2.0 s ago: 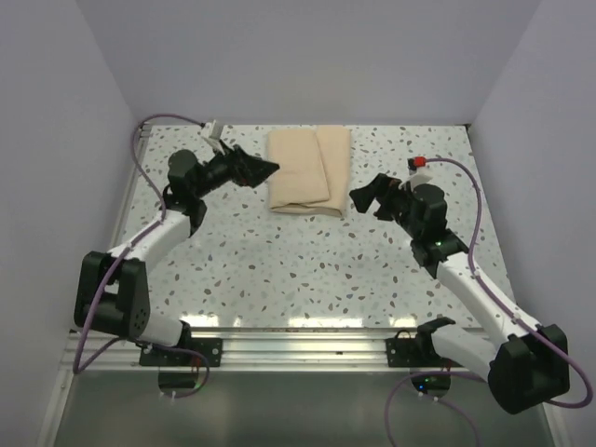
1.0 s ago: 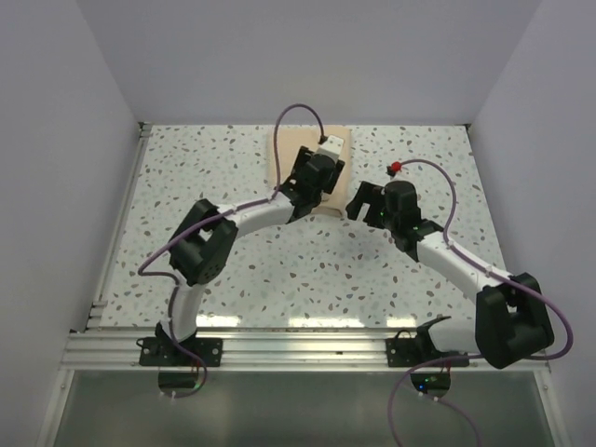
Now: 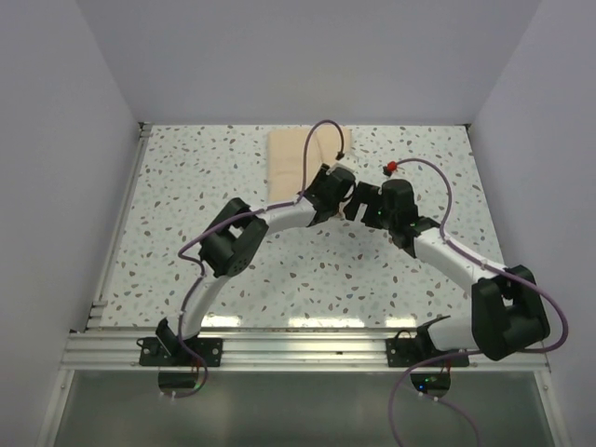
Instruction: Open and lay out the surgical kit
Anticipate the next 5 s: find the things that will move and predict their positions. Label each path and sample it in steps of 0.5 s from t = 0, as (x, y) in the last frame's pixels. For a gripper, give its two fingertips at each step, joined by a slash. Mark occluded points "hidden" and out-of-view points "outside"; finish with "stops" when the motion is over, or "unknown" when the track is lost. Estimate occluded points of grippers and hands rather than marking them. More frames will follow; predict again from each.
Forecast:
beige cloth wrap: (309, 171) (294, 175) (277, 181) (276, 182) (276, 182) (277, 182) (288, 181) (298, 183) stops
robot's left gripper: (316, 183)/(325, 187) (296, 179)/(296, 179) (192, 190)/(219, 176) (198, 222)/(224, 209) (192, 222)/(218, 207) (194, 225)/(219, 212) (194, 225)/(219, 211) (194, 225)/(219, 211) (193, 223)/(218, 210) (199, 223)/(224, 212) (198, 221)/(224, 210)
robot's right gripper: (345, 209)/(371, 215) (345, 210)/(371, 216) (329, 214)/(357, 216) (277, 191)/(307, 185) (289, 196)/(295, 194) (319, 181)/(320, 181) (389, 194)/(389, 194) (383, 204)/(411, 211) (369, 149)/(397, 157) (386, 155)/(410, 166) (382, 154)/(395, 160)

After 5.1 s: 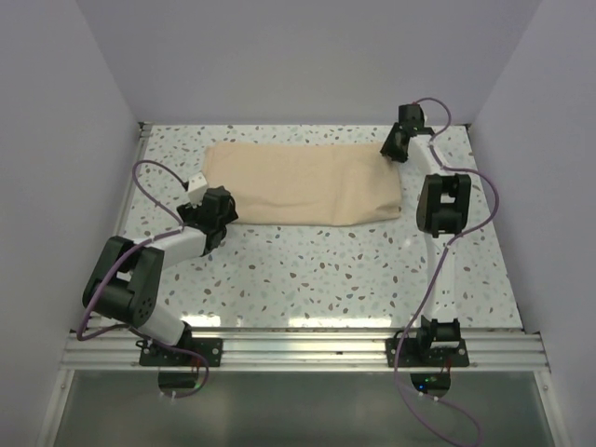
robot's left gripper: (198, 221)/(224, 210) (198, 221)/(224, 209) (198, 222)/(224, 211) (198, 222)/(224, 211) (199, 221)/(225, 210) (197, 221)/(224, 209) (188, 214)/(216, 200) (167, 202)/(197, 184) (168, 225)/(198, 207) (174, 251)/(203, 235) (176, 249)/(204, 233)
robot's right gripper: (384, 155)/(391, 159) (389, 159)/(390, 159) (396, 159)/(400, 160) (401, 171)/(408, 174) (406, 177)/(406, 177) (403, 170)/(403, 170) (375, 138)/(375, 138) (383, 214)/(383, 214) (372, 238)/(402, 248) (320, 207)/(353, 198) (320, 218)/(346, 199)

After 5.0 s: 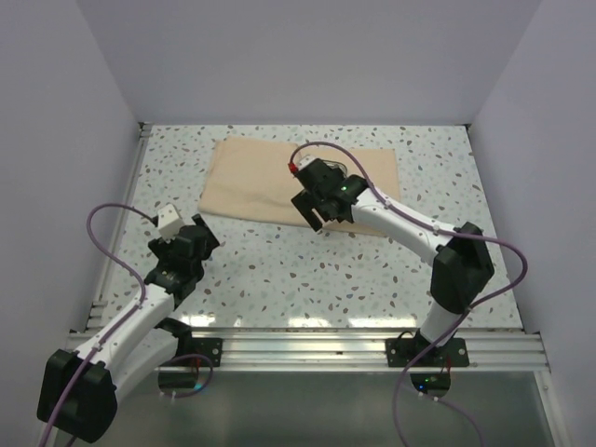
beige cloth wrap: (302, 186) (302, 186) (302, 186) (302, 186) (302, 189) (304, 197) (306, 209) (306, 209) (306, 207) (306, 206) (304, 212)
robot's left gripper: (176, 249)/(205, 233) (176, 247)/(205, 231) (176, 248)/(204, 231) (176, 248)/(205, 232) (176, 248)/(204, 232) (169, 244)/(197, 226) (185, 247)/(212, 230) (197, 254)/(222, 236) (212, 231)/(220, 224) (218, 228)/(218, 228) (199, 239)/(199, 239)
robot's right gripper: (320, 218)/(346, 197) (312, 230)/(329, 203) (322, 233)/(335, 209) (334, 211)/(334, 211) (370, 209)/(370, 209) (381, 259)/(381, 259) (379, 279)/(379, 279) (376, 271)/(376, 271) (377, 267)/(377, 267) (380, 265)/(380, 265) (385, 261)/(385, 261)

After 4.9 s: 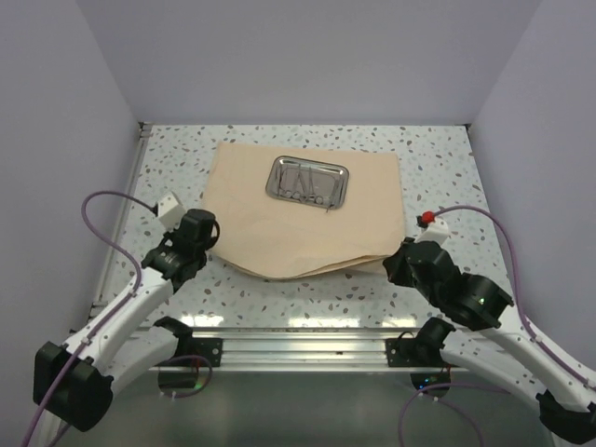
beige cloth wrap: (304, 210) (302, 222) (299, 240) (299, 240) (299, 240) (300, 240) (301, 235) stops
robot's left gripper: (200, 234)/(200, 234) (213, 264)/(216, 262) (197, 230)/(221, 216) (215, 195)/(239, 188) (207, 180)/(227, 172) (206, 167)/(222, 160) (220, 157)/(220, 157) (219, 157)/(219, 157) (207, 164)/(223, 153) (204, 122)/(223, 115) (255, 142)/(272, 141)
robot's right gripper: (385, 261)/(385, 261) (394, 264)/(414, 271) (372, 236)/(403, 245) (357, 191)/(382, 204) (377, 173)/(398, 187) (382, 162)/(400, 173) (386, 163)/(386, 163) (384, 157)/(384, 157) (373, 148)/(395, 163) (380, 157)/(406, 172) (361, 197)/(388, 207)

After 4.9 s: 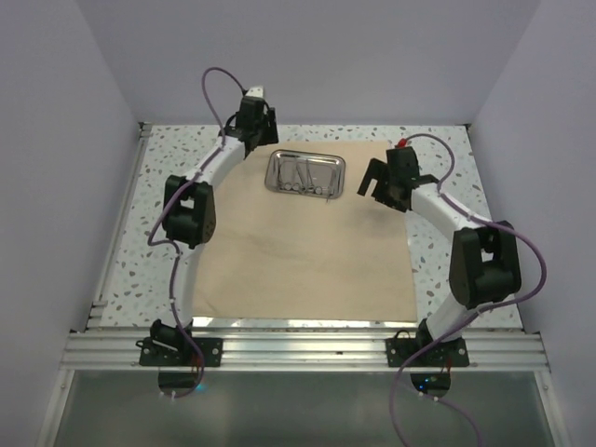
steel tweezers: (277, 171) hidden hidden hidden (282, 173) (282, 173) (282, 172) (282, 171) (267, 214) (247, 266) (241, 287)
robot's left gripper: (255, 138)/(274, 136) (264, 172)/(274, 172) (267, 176)/(278, 176) (268, 168)/(279, 168) (275, 160)/(287, 160) (275, 163)/(283, 163) (283, 161)/(285, 161) (280, 161)/(280, 161) (254, 168)/(254, 168) (233, 261)/(233, 261) (220, 265)/(245, 264)
robot's right gripper: (361, 192)/(388, 203) (362, 220)/(391, 228) (364, 219)/(394, 226) (364, 221)/(393, 227) (364, 221)/(392, 227) (362, 223)/(391, 229) (362, 223)/(390, 230) (362, 225)/(390, 231) (360, 226)/(388, 232) stops

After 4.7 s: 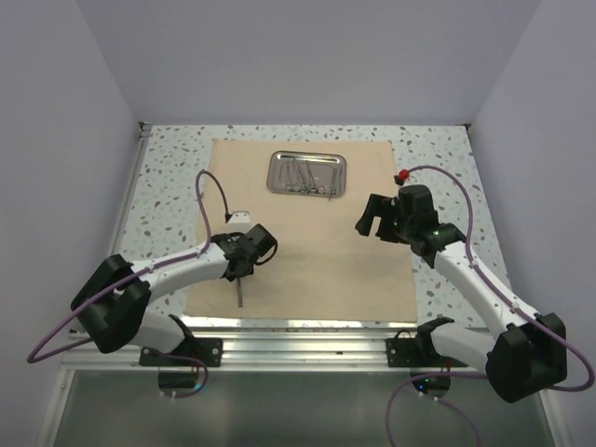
steel tweezers: (239, 288) (241, 287) (243, 286) (247, 291) (254, 303) stops
robot's left gripper: (226, 267)/(239, 266) (230, 240)/(256, 237) (247, 235)/(267, 235) (251, 248)/(271, 245) (250, 256)/(272, 255) (240, 185)/(262, 183) (241, 168)/(259, 166) (247, 157)/(265, 154) (245, 154)/(263, 150) (268, 149)/(286, 150) (272, 183)/(288, 185)

